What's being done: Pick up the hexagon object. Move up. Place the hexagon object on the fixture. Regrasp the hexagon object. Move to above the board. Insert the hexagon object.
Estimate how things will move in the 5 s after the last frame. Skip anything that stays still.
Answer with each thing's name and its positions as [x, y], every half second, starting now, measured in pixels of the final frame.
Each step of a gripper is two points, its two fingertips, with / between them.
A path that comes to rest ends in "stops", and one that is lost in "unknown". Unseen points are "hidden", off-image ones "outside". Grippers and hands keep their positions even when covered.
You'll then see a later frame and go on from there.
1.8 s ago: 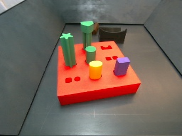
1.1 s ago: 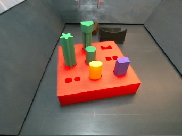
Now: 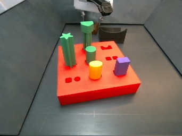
brown hexagon peg: [95, 29] [95, 29] hidden hidden hidden hidden [88, 16] [87, 8] [86, 0] [92, 1] [101, 7]
gripper: [99, 25]/[86, 22] [102, 28]/[89, 26] [95, 30]/[87, 29] [93, 30]/[87, 29] [92, 30]/[86, 29] [92, 24]/[86, 24] [93, 18]/[87, 18] [93, 9]/[87, 9] outside [98, 3]/[90, 3] [106, 10]/[97, 10]

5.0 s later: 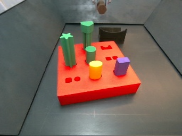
brown hexagon peg: [101, 7] [106, 4] [110, 2] [112, 5] [112, 13] [112, 21] [112, 29] [112, 31] stops
gripper: [106, 10]/[97, 10] [113, 6]/[104, 6] [116, 2]/[108, 2] [118, 2]/[110, 2] [116, 16]/[108, 16] [115, 28]/[108, 28] [119, 34]/[105, 33] [122, 26]/[105, 25] [125, 13]/[107, 13] [129, 3]/[109, 1] [131, 1]/outside

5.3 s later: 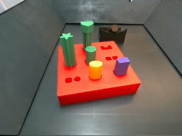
brown hexagon peg: [112, 31] [112, 31] [112, 31] [112, 31] [112, 31] [112, 31] [112, 31] hidden [114, 15] [117, 4] hidden
gripper: [130, 2]/outside [129, 1]/outside outside outside outside [122, 14]/[104, 13] [120, 25]/[104, 26] [117, 30]/[107, 31] [118, 18]/[110, 19] [123, 1]/[115, 2] outside

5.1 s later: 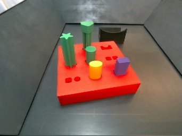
brown hexagon peg: hidden hidden hidden hidden hidden hidden [78, 3] [79, 9] [74, 17] [70, 24] [69, 32]
gripper: outside outside outside outside outside outside outside [87, 2]/[73, 1] [81, 3]/[68, 2] [75, 18]/[62, 18] [76, 31]/[64, 31]

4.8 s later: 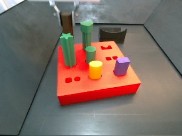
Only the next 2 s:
brown hexagon peg: [68, 29] [69, 36] [67, 39] [71, 42] [69, 48]
gripper: [75, 26]/[63, 26] [76, 34]/[65, 34] [73, 36]/[62, 36] [77, 40]/[67, 40] [74, 46]/[64, 45]

